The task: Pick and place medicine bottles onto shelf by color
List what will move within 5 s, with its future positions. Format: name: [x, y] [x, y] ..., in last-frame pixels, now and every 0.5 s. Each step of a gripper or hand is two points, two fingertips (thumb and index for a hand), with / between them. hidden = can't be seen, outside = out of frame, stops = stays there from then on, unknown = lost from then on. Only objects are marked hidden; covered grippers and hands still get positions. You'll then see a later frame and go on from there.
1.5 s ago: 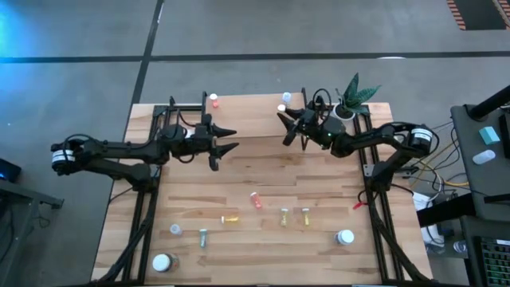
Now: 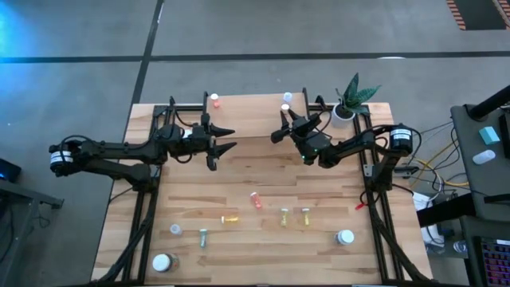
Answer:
small orange pill bottle: [284, 110] [276, 118] [267, 125] [261, 132] [258, 137] [255, 142] stops
robot's left gripper: [235, 132]/[237, 142] [235, 132]/[237, 142] [236, 132]/[237, 143] [244, 132]/[246, 145] [246, 132]/[248, 145] [248, 132]/[250, 146] [256, 136]/[257, 150] [256, 136]/[257, 149] stops
robot's right gripper: [282, 111]/[287, 109] [282, 110]/[287, 108] [267, 121]/[270, 117] [255, 136]/[257, 131] [253, 145]/[254, 139] stops

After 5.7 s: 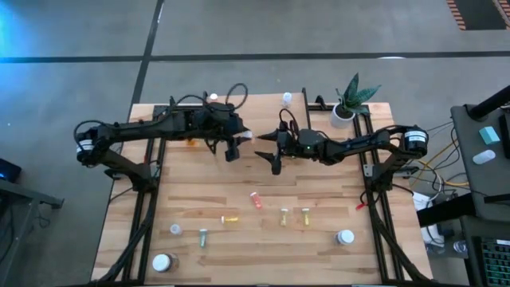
small orange pill bottle: [246, 136] [229, 109] [229, 100] stops
robot's left gripper: [249, 131]/[249, 136] [229, 103]/[232, 108] [230, 94]/[232, 99] [229, 93]/[231, 98] [229, 94]/[232, 99] [228, 91]/[233, 99] [219, 86]/[225, 94] [220, 120]/[223, 130] [224, 162]/[224, 172] [233, 164]/[233, 174] [230, 165]/[229, 175]
robot's right gripper: [255, 151]/[258, 137] [259, 147]/[263, 132] [259, 148]/[263, 133] [259, 148]/[263, 133] [259, 148]/[263, 133] [259, 148]/[263, 133] [259, 148]/[263, 134] [264, 156]/[266, 141] [271, 170]/[271, 155] [273, 176]/[274, 162] [272, 181]/[273, 168]

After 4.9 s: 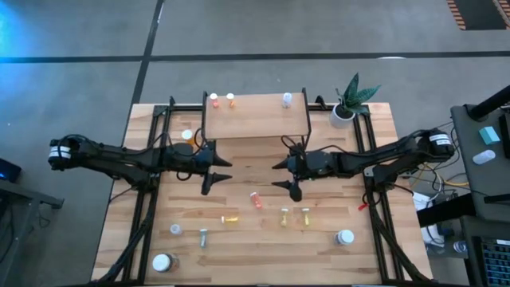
large orange pill bottle: [188, 137] [188, 137] [188, 137] [188, 137] [188, 137] [188, 137] hidden hidden [178, 120] [199, 107] [224, 96]
robot's left gripper: [232, 166]/[232, 176] [196, 134]/[202, 143] [177, 126]/[188, 135] [178, 127]/[190, 135] [183, 129]/[195, 136] [183, 132]/[193, 139] [184, 132]/[191, 136] [179, 128]/[187, 134] [175, 115]/[183, 120] [195, 100]/[201, 107] [222, 86]/[227, 95]

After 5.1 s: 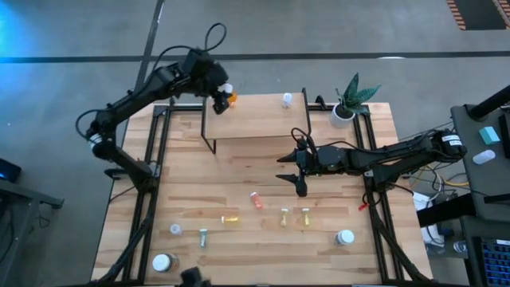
large orange pill bottle: [229, 93] [249, 93] [249, 97] [248, 96] [247, 98] stops
human hand: outside [218, 283]/[213, 274] [222, 276]/[216, 266] [218, 272]/[216, 259] [218, 271]/[214, 261] [218, 272]/[214, 261] [218, 272]/[214, 261] outside outside outside outside
robot's left gripper: [228, 85]/[232, 94] [247, 85]/[249, 95] [249, 90]/[250, 100] [245, 87]/[247, 97] [245, 91]/[247, 100] [244, 91]/[247, 101] [244, 92]/[247, 102] [246, 86]/[249, 97] [238, 76]/[242, 90] [231, 116]/[232, 130] [222, 134]/[221, 148]
robot's right gripper: [276, 175]/[277, 162] [276, 173]/[277, 160] [276, 173]/[277, 161] [276, 174]/[277, 161] [276, 173]/[277, 161] [276, 173]/[277, 161] [276, 173]/[277, 161] [276, 173]/[277, 161] [276, 174]/[277, 161] [277, 183]/[277, 169] [280, 186]/[282, 173]

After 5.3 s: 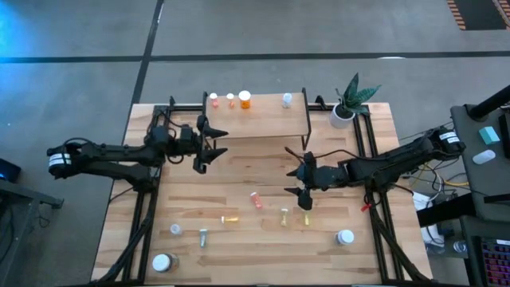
robot's left gripper: [229, 134]/[228, 148] [228, 142]/[225, 156] [232, 142]/[229, 156] [235, 147]/[232, 161] [217, 153]/[213, 167] [223, 153]/[220, 167] stops
robot's right gripper: [285, 187]/[287, 175] [303, 192]/[308, 181] [309, 199]/[317, 192] [307, 200]/[316, 193] [305, 213]/[313, 206] [304, 216]/[312, 209] [307, 220]/[315, 213] [308, 221]/[317, 214] [312, 222]/[319, 214] [312, 220]/[317, 214] [310, 219]/[315, 212]

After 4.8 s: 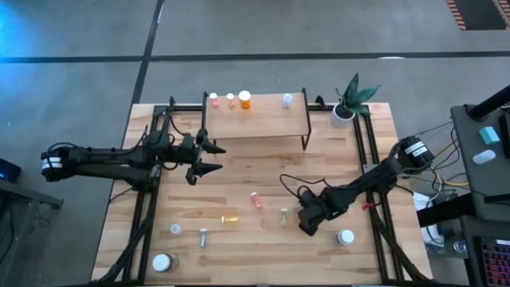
small yellow pill bottle: hidden hidden hidden hidden hidden hidden hidden hidden [300, 156] [273, 154] [262, 127]
robot's right gripper: [310, 219]/[315, 212] [310, 219]/[315, 212] [311, 220]/[315, 214] [310, 218]/[313, 213] [311, 216]/[314, 211] [313, 217]/[316, 212] [314, 217]/[316, 213] [298, 195]/[301, 191] [297, 156]/[301, 152] [269, 157]/[272, 152] [259, 121]/[262, 117]

